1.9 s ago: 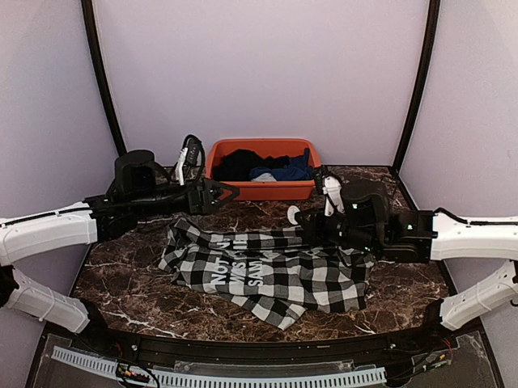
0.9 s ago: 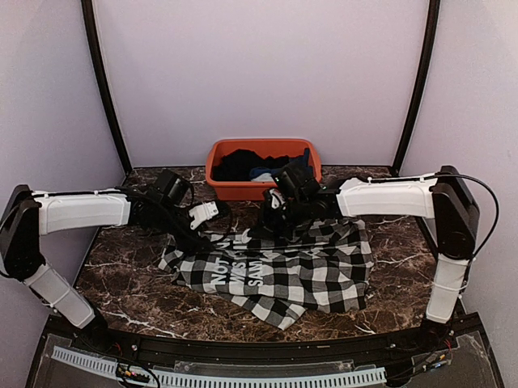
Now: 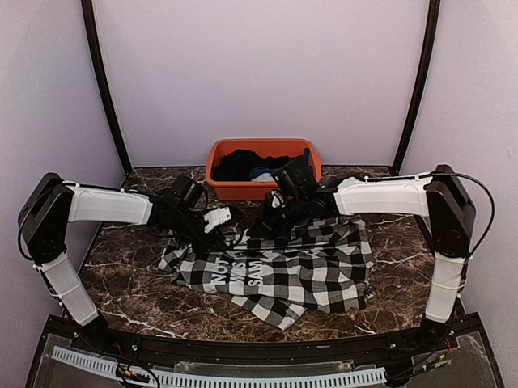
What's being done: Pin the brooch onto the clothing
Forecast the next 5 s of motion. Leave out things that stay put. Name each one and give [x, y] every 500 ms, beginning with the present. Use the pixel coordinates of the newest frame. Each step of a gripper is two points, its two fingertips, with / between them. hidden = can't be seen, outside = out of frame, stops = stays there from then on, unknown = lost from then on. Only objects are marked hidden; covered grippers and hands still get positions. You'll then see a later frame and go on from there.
round white brooch: [244, 236] [245, 237] [247, 239] [247, 240] [247, 239] [247, 238] [248, 237] [246, 242] [245, 246] stops
left gripper: [227, 247]/[221, 251] [228, 247]/[222, 251] [235, 246]/[230, 250] [239, 245]/[234, 250] [238, 245]/[233, 250] [236, 248]/[231, 253] [233, 251]/[228, 256] [230, 258]/[225, 262] [233, 255]/[228, 259] stops
right gripper: [247, 233]/[249, 237] [248, 233]/[250, 238] [249, 237]/[252, 241] [250, 237]/[253, 241] [251, 234]/[254, 238] [250, 234]/[253, 238] [250, 233]/[253, 237] [248, 239]/[251, 243] [247, 243]/[250, 247] [247, 245]/[250, 249] [246, 246]/[249, 251]

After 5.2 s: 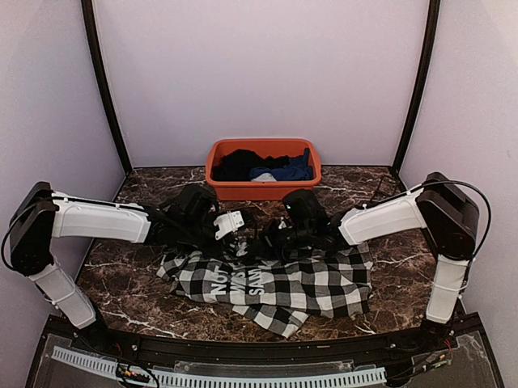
round white brooch: [243, 249] [242, 249] [244, 248] [246, 247] [248, 247] [250, 247] stops
left gripper: [233, 253]/[229, 257] [233, 252]/[229, 256] [234, 252]/[230, 257] [236, 253]/[232, 257] [237, 253]/[233, 257] [238, 257]/[234, 261] [239, 261]/[235, 265] [240, 264]/[236, 268] stops
right gripper: [246, 247]/[248, 251] [245, 247]/[248, 251] [247, 246]/[250, 251] [249, 245]/[251, 250] [252, 245]/[253, 250] [254, 245]/[255, 250] [255, 245]/[257, 250] [257, 244]/[259, 249] stops

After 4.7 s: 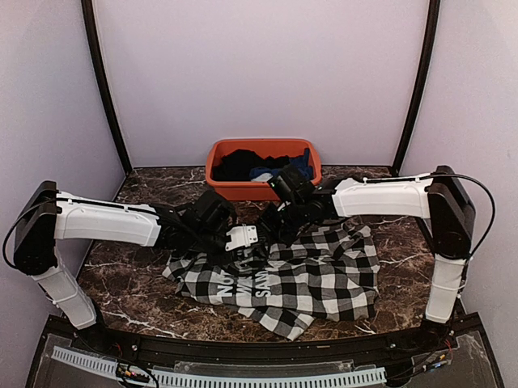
left gripper: [240, 265]/[236, 269] [240, 264]/[236, 268] [240, 264]/[236, 268] [231, 253]/[225, 259] [221, 243]/[214, 250] [226, 245]/[220, 250] [231, 246]/[227, 250] [234, 250]/[230, 254] [234, 255]/[230, 259] [233, 258]/[229, 263] [233, 260]/[229, 264]

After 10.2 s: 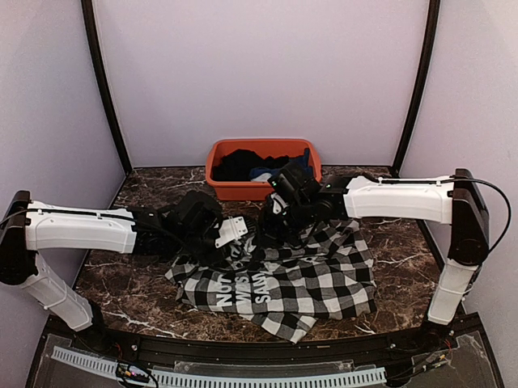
round white brooch: [250, 246] [249, 247] [250, 247] [250, 248] [249, 249] [248, 250] [247, 251] [246, 255] [245, 263] [245, 267] [249, 259]
black and white checked shirt: [276, 277] [276, 278] [276, 278] [276, 279] [276, 280] [276, 281] [276, 281] [276, 283] [276, 285] [274, 291] [274, 292]
left gripper: [232, 259]/[228, 263] [232, 256]/[228, 260] [235, 245]/[229, 252] [239, 245]/[232, 253] [244, 255]/[238, 262] [246, 259]/[241, 266] [245, 258]/[239, 265] [242, 258]/[237, 264] [240, 258]/[234, 264] [237, 262]/[230, 268] [238, 258]/[229, 264]
right gripper: [253, 242]/[256, 246] [252, 243]/[255, 247] [253, 243]/[257, 247] [253, 244]/[257, 248] [252, 245]/[255, 249] [251, 246]/[254, 250] [251, 247]/[254, 251] [250, 251]/[253, 255] [248, 258]/[251, 263] [248, 261]/[251, 266] [251, 253]/[254, 257]

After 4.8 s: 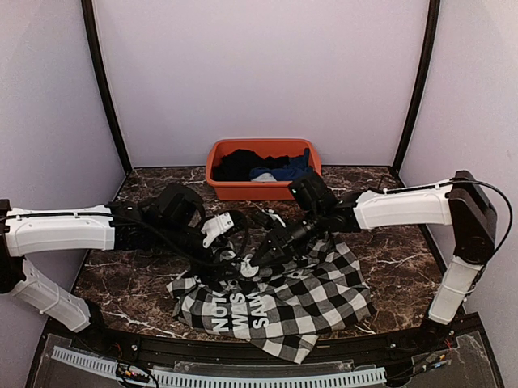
round white brooch: [249, 268] [249, 245] stops
left gripper: [238, 265]/[230, 272] [239, 247]/[229, 251] [242, 242]/[232, 246] [246, 241]/[238, 245] [247, 241]/[241, 245] [248, 240]/[242, 244] stops
right gripper: [251, 262]/[254, 266] [252, 239]/[255, 243] stops

